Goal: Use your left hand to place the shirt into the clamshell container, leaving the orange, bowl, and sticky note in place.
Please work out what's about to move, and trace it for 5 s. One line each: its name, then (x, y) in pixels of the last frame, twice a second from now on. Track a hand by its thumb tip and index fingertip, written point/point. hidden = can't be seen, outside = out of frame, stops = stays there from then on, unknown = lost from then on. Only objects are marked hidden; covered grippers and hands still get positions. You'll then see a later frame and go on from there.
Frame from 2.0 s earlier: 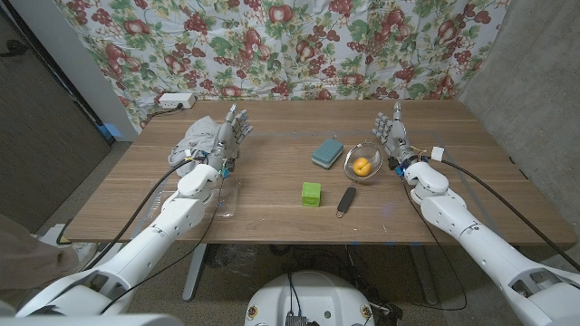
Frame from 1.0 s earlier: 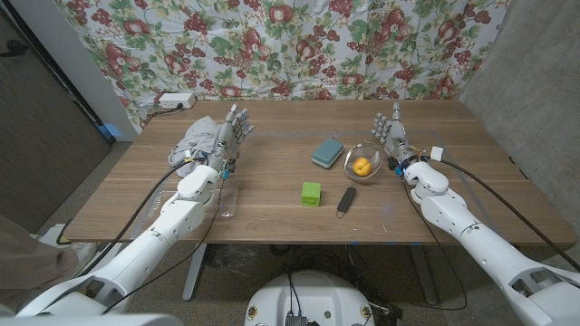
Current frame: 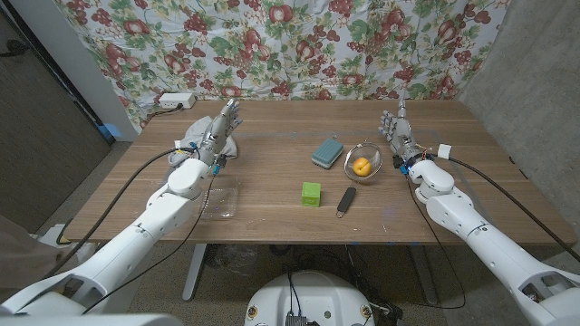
left hand: (233, 100)/(238, 103) (237, 100)/(235, 103) (240, 100)/(233, 102) (242, 100)/(234, 102) (245, 101)/(235, 101) (246, 101)/(235, 101) (244, 103)/(237, 101) (245, 106)/(237, 101) (247, 112)/(236, 103) (247, 116)/(233, 105) (245, 118)/(231, 105)

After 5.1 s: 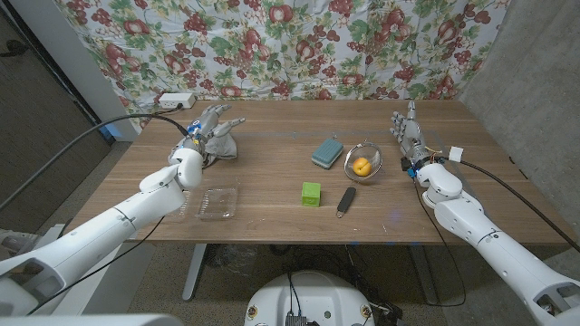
left hand: (245, 119)/(231, 105) (240, 122)/(227, 105) (235, 125)/(222, 105) (231, 129)/(217, 107) (229, 131)/(216, 107) (226, 132)/(215, 108) (225, 134)/(213, 111) (224, 135)/(213, 113) (224, 138)/(213, 116) (224, 140)/(214, 118) (222, 144)/(214, 121)

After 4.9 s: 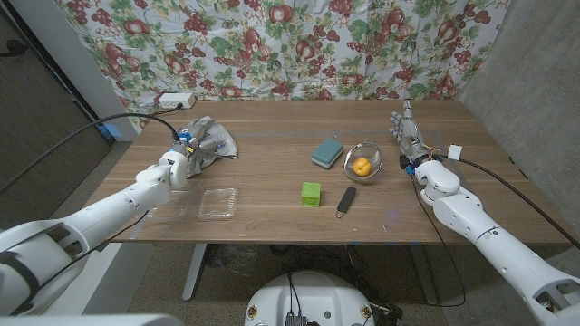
gray shirt: (202, 145) (202, 145) (202, 145) (202, 146) (201, 146) (200, 148) (198, 149) (195, 150) (194, 150) (193, 145) (193, 137)
left hand: (222, 143)/(214, 120) (218, 147)/(212, 124) (214, 150)/(209, 128) (211, 152)/(208, 132) (210, 153)/(207, 134) (209, 153)/(207, 137) (208, 153)/(208, 140) (208, 153)/(208, 142) (208, 152)/(209, 143) (208, 147)/(210, 138) (208, 140)/(212, 130)

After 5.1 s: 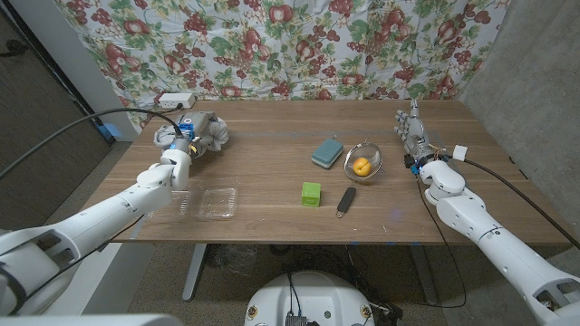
gray shirt: (193, 136) (195, 127) (197, 120) (198, 117) (198, 115) (199, 118) (199, 122) (198, 125) (195, 128) (193, 134) (193, 138)
left hand: (208, 139)/(212, 129) (210, 130)/(214, 120) (212, 123)/(217, 112) (213, 120)/(218, 108) (212, 120)/(217, 107) (212, 123)/(217, 111) (212, 127)/(217, 114) (210, 130)/(216, 117) (208, 134)/(213, 121) (206, 140)/(211, 127) (205, 145)/(211, 130)

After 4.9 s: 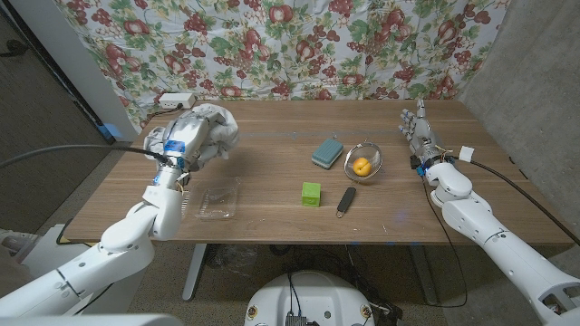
gray shirt: (193, 137) (193, 141) (194, 148) (193, 154) (190, 160) (187, 166) (183, 172) (182, 176) (187, 179) (191, 182) (194, 184)
left hand: (205, 144)/(211, 129) (205, 149)/(211, 134) (206, 155)/(212, 140) (204, 161)/(210, 147) (200, 168)/(207, 153) (197, 173)/(203, 158) (193, 179)/(199, 165) (192, 183)/(198, 168) (197, 186)/(203, 171) (201, 188)/(208, 173) (205, 189)/(211, 175)

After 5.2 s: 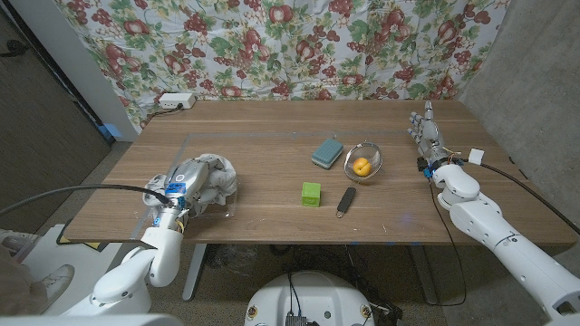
gray shirt: (195, 185) (198, 188) (200, 191) (200, 192) (200, 193) (199, 194) (199, 196) (204, 198) stops
left hand: (206, 190)/(212, 176) (209, 192)/(215, 178) (211, 194)/(218, 181) (213, 196)/(219, 183) (213, 197)/(219, 185) (212, 199)/(218, 185) (211, 200)/(216, 182) (214, 199)/(215, 177) (224, 195)/(217, 168) (235, 187)/(223, 161) (243, 177)/(231, 158)

